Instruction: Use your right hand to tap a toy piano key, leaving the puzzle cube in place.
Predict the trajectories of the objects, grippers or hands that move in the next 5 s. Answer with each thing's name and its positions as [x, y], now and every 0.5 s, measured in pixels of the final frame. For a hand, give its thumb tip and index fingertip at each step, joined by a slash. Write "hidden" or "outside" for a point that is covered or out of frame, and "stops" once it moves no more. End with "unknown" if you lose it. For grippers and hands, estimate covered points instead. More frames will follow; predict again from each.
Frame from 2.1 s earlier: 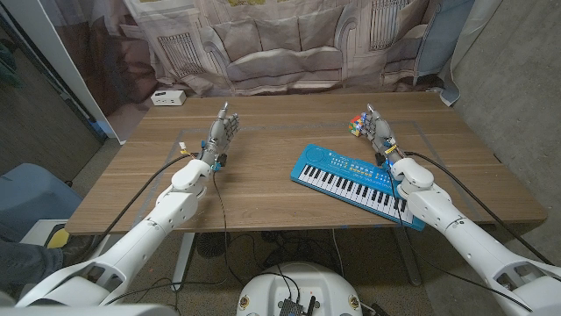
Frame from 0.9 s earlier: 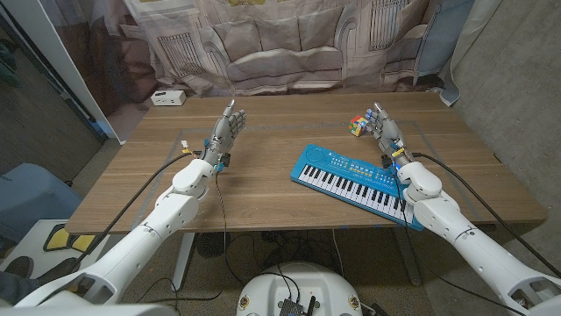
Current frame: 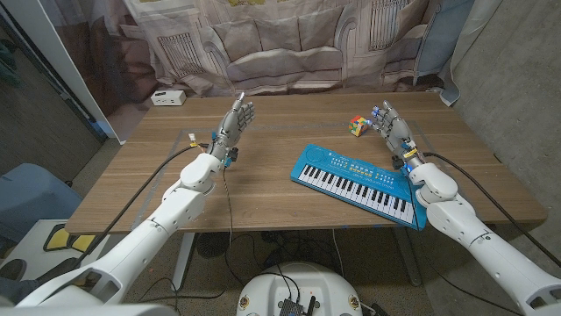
right robot hand: [386, 101]/[375, 109] [387, 102]/[377, 108] [389, 104]/[379, 110] [391, 107]/[380, 111] [394, 110]/[382, 113] [397, 114]/[385, 116] [400, 118]/[387, 120] [404, 123]/[390, 125] [407, 131]/[392, 132] [410, 139]/[395, 139] [411, 145]/[396, 144]

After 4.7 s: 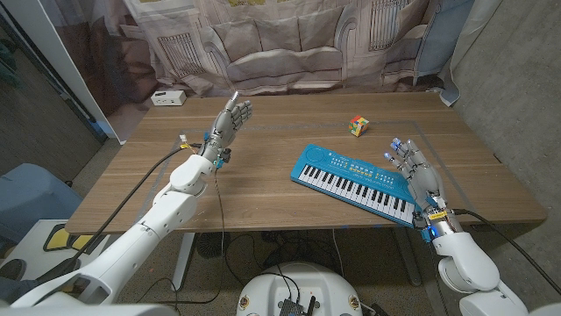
right robot hand: [410, 141]/[395, 141] [411, 147]/[396, 146] [410, 154]/[395, 153] [409, 162]/[395, 159] [408, 167]/[396, 163] [407, 172]/[397, 167] [405, 176]/[398, 170] [401, 179]/[398, 171] [395, 182]/[397, 171] [388, 183]/[396, 171] [383, 185]/[395, 171]

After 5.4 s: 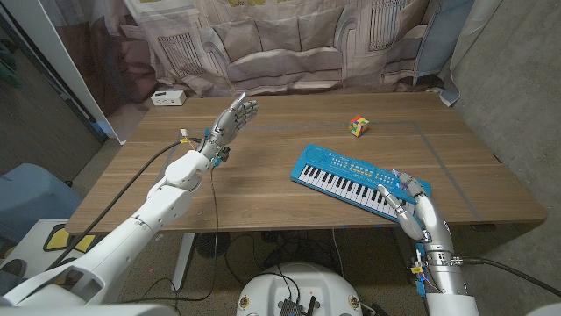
right robot hand: [379, 186]/[394, 171] [374, 189]/[393, 172] [369, 192]/[393, 173] [368, 195]/[394, 175] [369, 196]/[394, 179] [368, 195]/[391, 182] [367, 194]/[389, 185] [365, 194]/[386, 187] [365, 195]/[385, 189] stops

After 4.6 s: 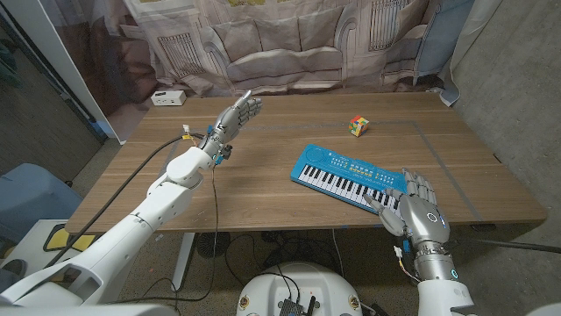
right robot hand: [365, 196]/[386, 191] [366, 197]/[386, 194] [366, 197]/[386, 196] [365, 199]/[383, 197] [365, 200]/[382, 199] [365, 201]/[381, 200] [366, 202]/[381, 202] [366, 205]/[381, 205] stops

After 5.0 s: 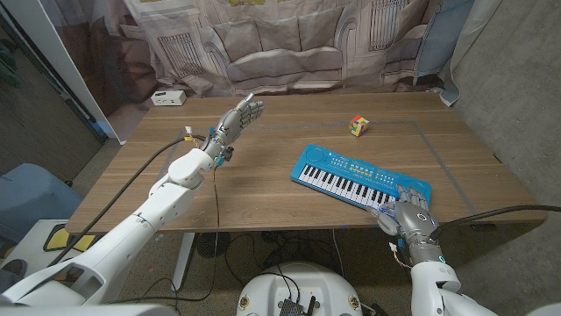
right robot hand: [366, 207]/[381, 206] [366, 208]/[380, 207] [366, 209]/[380, 208] [366, 209]/[380, 208] [366, 208]/[380, 207] [368, 207]/[382, 206] [369, 205]/[383, 204] [369, 204]/[385, 201] [371, 202]/[389, 193] [372, 201]/[394, 183] [372, 200]/[399, 174]

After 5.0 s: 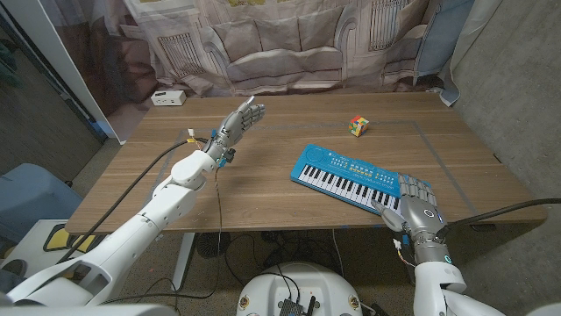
left robot hand: [253, 97]/[264, 105] [252, 96]/[263, 105] [251, 95]/[263, 104] [250, 95]/[262, 103] [249, 94]/[260, 103] [247, 96]/[258, 105] [246, 96]/[257, 105] [246, 98]/[256, 106] [246, 99]/[255, 108] stops
right robot hand: [372, 200]/[399, 174] [369, 194]/[398, 168] [367, 188]/[396, 163] [365, 181]/[395, 157] [364, 173]/[393, 151] [364, 166]/[390, 145] [362, 156]/[386, 137] [362, 146]/[383, 130] [362, 137]/[379, 123] [360, 130]/[374, 117] [358, 122]/[369, 111]

